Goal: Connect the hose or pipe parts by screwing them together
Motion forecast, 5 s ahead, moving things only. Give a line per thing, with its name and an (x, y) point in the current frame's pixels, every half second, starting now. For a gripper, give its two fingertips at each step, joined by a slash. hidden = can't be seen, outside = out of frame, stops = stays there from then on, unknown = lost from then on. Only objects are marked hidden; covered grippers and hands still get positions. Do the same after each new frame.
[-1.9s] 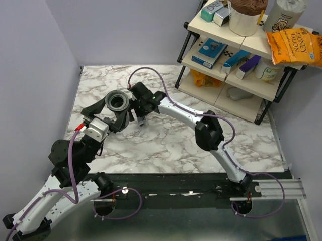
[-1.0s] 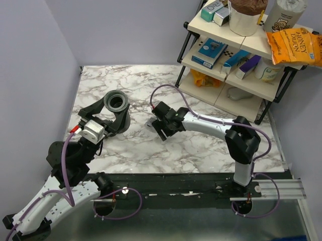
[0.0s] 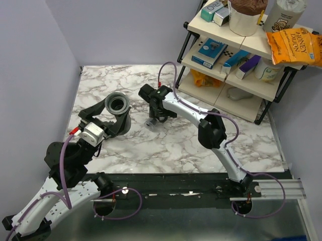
clear elbow fitting with dark nut: (156, 121) (153, 120) (154, 119) (155, 118) (158, 127) (162, 135) (162, 135) (162, 137) hidden (166, 140) (164, 140)
robot's left gripper: (115, 95)/(131, 106) (115, 95)/(131, 106) (117, 95)/(133, 107) (123, 94)/(138, 107) (124, 94)/(139, 106) (123, 93)/(138, 105) (118, 94)/(133, 106) (117, 96)/(132, 108) (117, 98)/(132, 111) stops
robot's right gripper: (158, 117)/(174, 117) (158, 123)/(174, 122) (159, 118)/(175, 117) (149, 110)/(165, 108) (148, 116)/(163, 110) (158, 126)/(171, 116) (154, 119)/(168, 110) (157, 131)/(173, 125) (162, 144)/(177, 138) (161, 144)/(176, 137) (160, 139)/(172, 134)

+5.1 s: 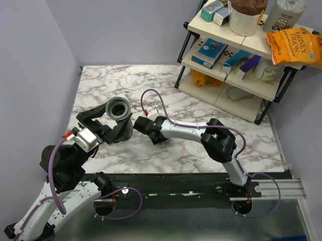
grey pipe with threaded socket: (119, 119) (127, 118) (138, 111) (155, 116) (155, 113) (154, 119) (153, 121) (152, 123) (153, 125) (154, 125) (154, 122)
clear elbow fitting with dark nut: (164, 140) (171, 112) (188, 54) (182, 77) (167, 87) (155, 82) (153, 88) (148, 92) (146, 95) (151, 95) (155, 95)
robot's left gripper: (117, 98)/(132, 112) (128, 97)/(140, 113) (134, 78)/(148, 95) (159, 94)/(167, 112) (161, 92)/(167, 104) (160, 98)/(166, 115) (160, 99)/(165, 117) (158, 102)/(163, 121) (158, 102)/(163, 120) (160, 102)/(166, 120) (161, 102)/(167, 119)
robot's right gripper: (160, 139)/(171, 133) (166, 133)/(175, 128) (189, 59)/(203, 50) (174, 92)/(181, 72) (162, 102)/(165, 80) (150, 99)/(150, 79) (152, 107)/(149, 86) (147, 109)/(143, 90) (147, 113)/(141, 95) (152, 113)/(146, 96) (155, 112)/(150, 96)

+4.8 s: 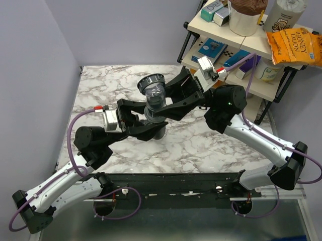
grey pipe with threaded socket: (153, 123) (155, 121) (156, 119) (155, 117) (153, 115) (152, 112) (152, 108) (151, 104) (147, 102) (144, 103) (144, 104)
clear elbow fitting with dark nut: (153, 95) (159, 95) (163, 94) (166, 92) (165, 89) (164, 85) (164, 80) (163, 76) hidden hidden hidden
robot's left gripper: (161, 102)/(167, 120) (164, 104)/(170, 120) (164, 102)/(171, 118) (165, 99)/(172, 115) (162, 96)/(171, 111) (158, 92)/(169, 105) (158, 89)/(169, 101) (155, 87)/(167, 97) (152, 91)/(165, 99) (150, 94)/(162, 102) (148, 94)/(160, 102)
robot's right gripper: (154, 112)/(148, 96) (157, 112)/(154, 96) (157, 109)/(157, 94) (158, 107)/(161, 92) (156, 103)/(160, 89) (152, 97)/(160, 85) (151, 91)/(162, 83) (148, 83)/(162, 81) (145, 86)/(159, 85) (142, 91)/(158, 89) (137, 96)/(161, 91)

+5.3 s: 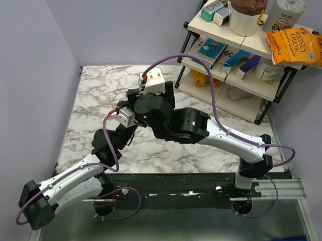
grey pipe with threaded socket: (144, 104) (145, 104) (145, 106) (141, 104) (141, 105) (144, 108) (145, 109) (146, 111) (147, 111) (146, 110) (143, 106)
clear elbow fitting with dark nut: (146, 84) (152, 86) (154, 86) (144, 82) (142, 83) (145, 86) (146, 88) (148, 91) (148, 90) (147, 87) (144, 82)
robot's left gripper: (147, 93)/(160, 102) (150, 94)/(163, 105) (152, 95)/(165, 106) (143, 89)/(156, 98) (141, 90)/(155, 98) (147, 93)/(159, 103) (148, 95)/(160, 106) (151, 98)/(162, 110) (152, 97)/(162, 109) (151, 95)/(162, 107) (146, 91)/(158, 102)
robot's right gripper: (135, 100)/(159, 93) (139, 107)/(163, 100) (140, 108)/(164, 101) (150, 123)/(171, 109) (185, 117)/(199, 94) (166, 106)/(167, 81) (159, 103)/(153, 80) (157, 102)/(147, 80) (154, 105)/(140, 86) (149, 103)/(140, 93) (145, 98)/(138, 88)

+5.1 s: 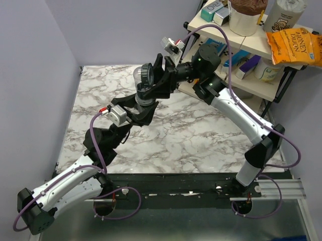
grey pipe with threaded socket: (143, 106) (142, 104) (141, 102) (142, 101) (143, 102) (144, 107) (146, 112) (146, 116) stops
clear elbow fitting with dark nut: (144, 81) (144, 85) (145, 86) (150, 84) (153, 87) (160, 82) (162, 86) (155, 99) (153, 101) (155, 100) (156, 100)
robot's left gripper: (144, 90)/(157, 100) (142, 91)/(155, 99) (142, 92)/(155, 100) (146, 94)/(158, 103) (147, 95)/(159, 104) (144, 91)/(156, 102) (152, 98)/(162, 112) (154, 101)/(163, 115) (155, 103)/(163, 118) stops
robot's right gripper: (143, 96)/(138, 86) (137, 97)/(141, 85) (137, 93)/(147, 83) (143, 90)/(154, 85) (145, 93)/(157, 89) (156, 79)/(170, 73) (148, 93)/(158, 80) (148, 111)/(150, 97) (145, 113)/(147, 99) (148, 109)/(150, 94) (148, 112)/(149, 98)

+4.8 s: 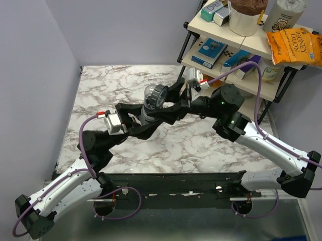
grey pipe with threaded socket: (147, 118) (148, 117) (148, 116) (147, 114) (146, 111) (145, 107) (144, 105) (143, 104) (142, 104) (142, 105) (142, 106)
clear elbow fitting with dark nut: (155, 100) (157, 100) (157, 101) (156, 101) (157, 100) (158, 97) (155, 92) (151, 88) (146, 84) (141, 83) (138, 83)
robot's left gripper: (155, 103)/(163, 118) (157, 103)/(165, 118) (157, 103)/(165, 118) (156, 103)/(164, 117) (157, 104)/(166, 117) (156, 101)/(165, 114) (152, 97)/(163, 108) (150, 96)/(162, 106) (146, 89)/(158, 99) (141, 85)/(154, 95) (146, 89)/(157, 101)
robot's right gripper: (148, 111)/(149, 96) (149, 113)/(151, 98) (149, 113)/(150, 99) (148, 114)/(148, 100) (149, 112)/(153, 99) (149, 107)/(156, 97) (145, 99)/(157, 92) (145, 96)/(157, 91) (139, 96)/(160, 86) (141, 105)/(158, 87) (155, 114)/(158, 90)

